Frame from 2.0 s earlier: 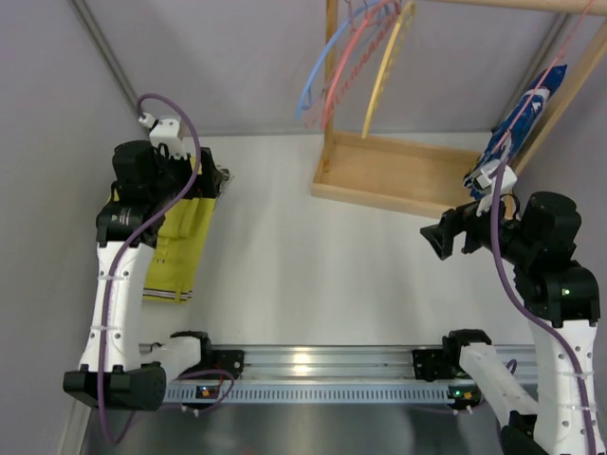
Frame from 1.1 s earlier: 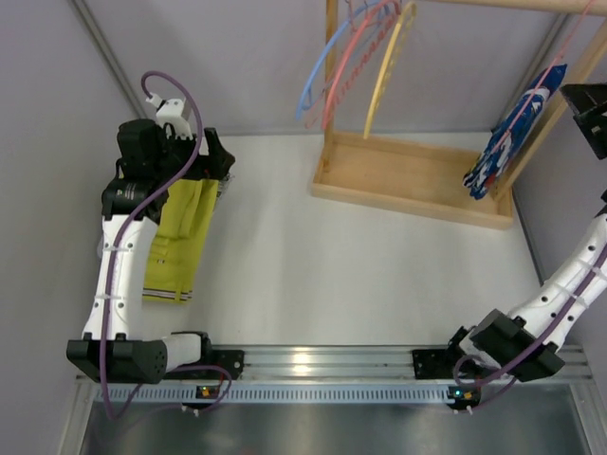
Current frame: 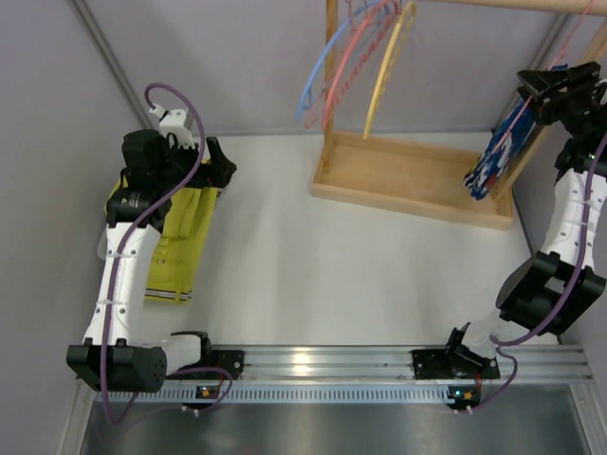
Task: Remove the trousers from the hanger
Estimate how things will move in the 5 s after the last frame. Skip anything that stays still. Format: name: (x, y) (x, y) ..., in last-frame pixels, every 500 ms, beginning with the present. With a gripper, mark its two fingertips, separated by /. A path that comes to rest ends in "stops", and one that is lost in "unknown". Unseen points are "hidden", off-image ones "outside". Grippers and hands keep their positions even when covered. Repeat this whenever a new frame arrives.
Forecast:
blue patterned trousers: (513, 134) (511, 131) (504, 113) (468, 135) (454, 164) (451, 171) (445, 166) (446, 166) (446, 166) (438, 157) (429, 167)
thin pink wire hanger: (537, 91) (534, 88) (530, 80) (501, 96) (483, 134) (480, 142) (477, 140) (475, 140) (472, 142) (469, 143) (461, 149)
robot's left gripper: (199, 162)/(233, 166) (200, 161)/(233, 166) (197, 158)/(231, 163) (197, 137)/(232, 148) (270, 143)/(296, 175) (366, 222)/(378, 262) (394, 215)/(412, 250) (404, 195)/(427, 229) (413, 183)/(438, 217) (421, 174)/(429, 184) (404, 179)/(406, 181)
robot's right gripper: (522, 72)/(520, 86) (522, 68)/(522, 68) (527, 42)/(527, 42) (485, 78)/(485, 78) (466, 120)/(466, 120) (463, 127)/(463, 127) (457, 126)/(457, 126) (454, 127)/(454, 127) (451, 129)/(451, 129) (450, 134)/(450, 134) (444, 138)/(444, 138)

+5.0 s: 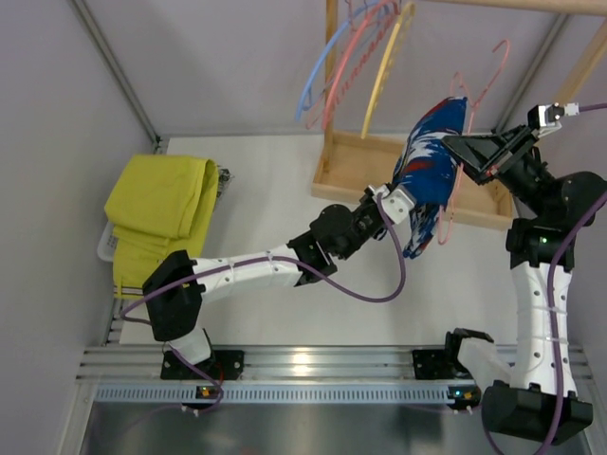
blue patterned trousers: (429, 167) (432, 162) (442, 157) (420, 182) (406, 166) (391, 116) (225, 104) (92, 187) (100, 251) (154, 227) (172, 216)
thin pink wire hanger: (461, 150) (467, 139) (472, 135) (452, 159) (442, 185) (427, 194) (427, 192) (428, 190) (429, 183) (430, 179) (440, 158)
robot's left gripper: (405, 179)/(407, 181) (406, 181)/(411, 187) (412, 176)/(415, 180) (415, 161)/(416, 162) (405, 122)/(407, 124) (375, 61)/(377, 62) outside (15, 129)/(18, 128) (23, 212)/(25, 211) (90, 153)/(92, 153) (145, 158)/(161, 156)
robot's right gripper: (444, 137)/(444, 137) (450, 126)/(450, 126) (452, 122)/(452, 122) (436, 152)/(436, 152) (424, 184)/(424, 184) (418, 205)/(418, 205) (420, 204)/(420, 204) (420, 201)/(420, 201) (421, 192)/(421, 192) (421, 191)/(421, 191) (432, 166)/(432, 166)

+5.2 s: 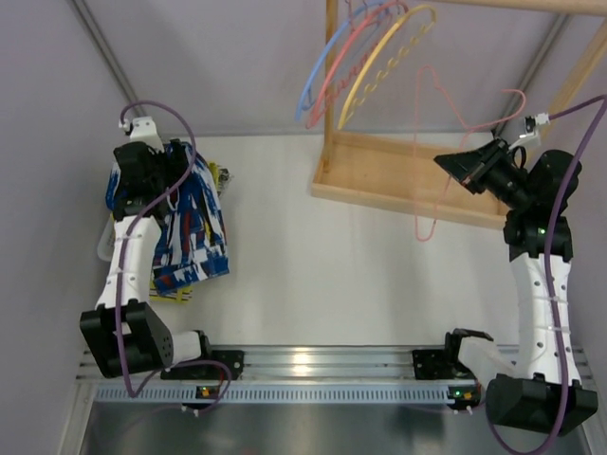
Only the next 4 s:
thin pink wire hanger: (447, 145) (463, 126) (476, 98) (492, 70) (510, 62) (513, 63) (528, 72) (529, 76) (533, 70)
robot's left gripper: (142, 165)/(178, 162) (128, 133)/(175, 138) (259, 100)/(287, 130) (299, 123)/(325, 160) (290, 128)/(317, 164) (286, 131)/(314, 166) (275, 131)/(306, 161) (271, 141)/(303, 162) (246, 168)/(278, 179)
robot's right gripper: (437, 157)/(437, 157) (458, 131)/(458, 131) (459, 113)/(459, 113) (478, 69)/(478, 69) (496, 73)/(496, 73) (495, 73)/(495, 73) (474, 98)/(494, 113) (491, 103)/(521, 120) (454, 164)/(483, 167)

